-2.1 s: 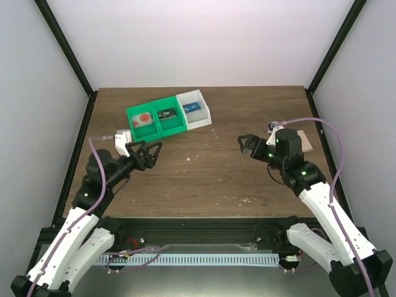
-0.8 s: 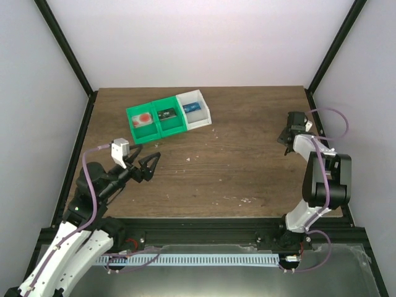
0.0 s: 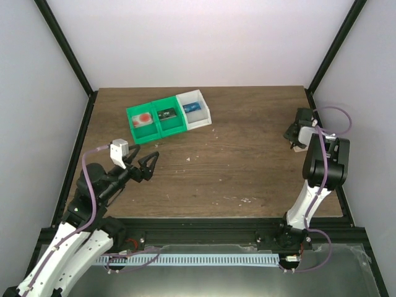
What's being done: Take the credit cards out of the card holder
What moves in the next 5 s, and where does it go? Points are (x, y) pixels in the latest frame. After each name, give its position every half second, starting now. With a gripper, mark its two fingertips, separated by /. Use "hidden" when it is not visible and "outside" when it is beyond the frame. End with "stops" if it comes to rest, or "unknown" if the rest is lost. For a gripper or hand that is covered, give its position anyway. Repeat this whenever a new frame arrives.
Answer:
beige card holder: (300, 142) (290, 141) (254, 147) (226, 164) (225, 165) (224, 165) (214, 165) (197, 168) (185, 171) (187, 172) (190, 175)
robot's left gripper: (141, 144)/(159, 152) (140, 144)/(159, 152) (140, 144)/(160, 150) (142, 146)/(162, 150) (153, 152)/(170, 153) (158, 155)/(174, 156) (170, 160)/(179, 161) (181, 167)/(186, 166) (183, 173)/(190, 173) (184, 175)/(190, 175) (185, 178)/(190, 177)
robot's right gripper: (292, 134)/(301, 140) (283, 133)/(291, 137) (245, 143)/(253, 145) (220, 161)/(228, 162) (229, 156)/(236, 155) (229, 164)/(238, 163) (225, 167)/(227, 167) (204, 170)/(204, 170) (189, 172)/(189, 172) (191, 176)/(192, 175) (191, 179)/(191, 179)

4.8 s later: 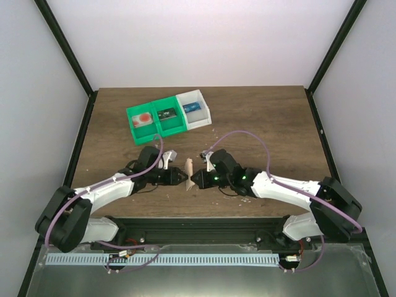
beige card holder: (190, 174) (191, 178) (191, 179) (194, 180) (197, 181) (198, 181) (201, 182) stops
robot's right gripper: (191, 178)/(191, 178) (191, 181)/(191, 181) (193, 181)/(193, 181) (199, 183)/(207, 181) (193, 182)/(204, 178) (198, 182)/(207, 180) (212, 184)/(214, 184) (206, 173)/(214, 172) (192, 178)/(201, 176) (190, 184)/(205, 181) (190, 184)/(204, 181)

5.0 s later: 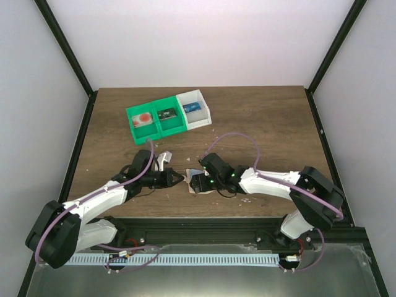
robot's right gripper: (190, 184)/(204, 181) (191, 183)/(204, 181) (194, 185)/(205, 182) (202, 183)/(213, 181) (211, 178)/(222, 177) (193, 182)/(206, 179) (192, 186)/(205, 183) (197, 184)/(209, 181) (216, 181)/(229, 179) (196, 176)/(205, 174) (193, 186)/(207, 181)

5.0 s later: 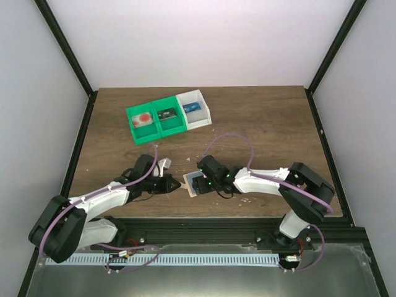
robot's left gripper: (182, 184)/(182, 184) (183, 184)/(183, 184) (183, 183)/(183, 183) (182, 183)/(182, 183) (185, 181)/(185, 181) (186, 182)/(186, 182) (185, 182)/(185, 182) (184, 180)/(184, 180) (183, 181)/(183, 181) (182, 181)/(182, 181) (175, 177)/(178, 176)
robot's right gripper: (193, 186)/(207, 181) (191, 185)/(204, 181) (191, 187)/(204, 181) (195, 183)/(203, 180) (205, 186)/(210, 184) (194, 184)/(207, 180) (192, 188)/(205, 183) (196, 185)/(204, 181) (209, 181)/(219, 179) (195, 176)/(207, 172) (196, 175)/(201, 173)

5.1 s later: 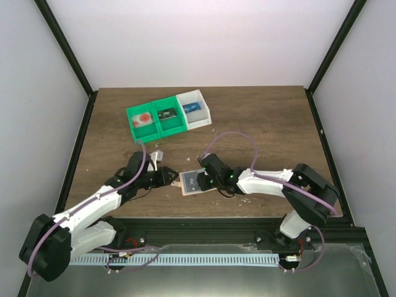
robot's left gripper: (174, 174)/(180, 173) (182, 176)/(190, 174) (185, 179)/(192, 176) (187, 180)/(193, 177) (187, 182)/(194, 179) (185, 182)/(193, 179) (185, 184)/(192, 180) (186, 184)/(193, 181) (186, 182)/(194, 179) (189, 181)/(193, 179) (193, 183)/(196, 182)
robot's right gripper: (198, 179)/(202, 177) (200, 188)/(203, 187) (201, 181)/(204, 180) (196, 180)/(196, 180) (197, 183)/(198, 183) (197, 182)/(198, 182) (197, 182)/(198, 182) (197, 182)/(198, 182) (196, 182)/(197, 182) (195, 183)/(197, 183) (201, 183)/(202, 183)

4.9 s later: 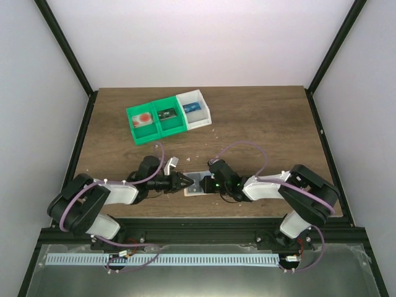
robot's left gripper: (193, 183)/(196, 181) (192, 183)/(199, 180) (189, 184)/(197, 181) (189, 184)/(197, 181) (189, 184)/(197, 182) (190, 184)/(198, 181) (192, 182)/(199, 179) (193, 181)/(200, 178) (196, 181)/(202, 178) (200, 177)/(206, 174) (207, 176)/(212, 173)

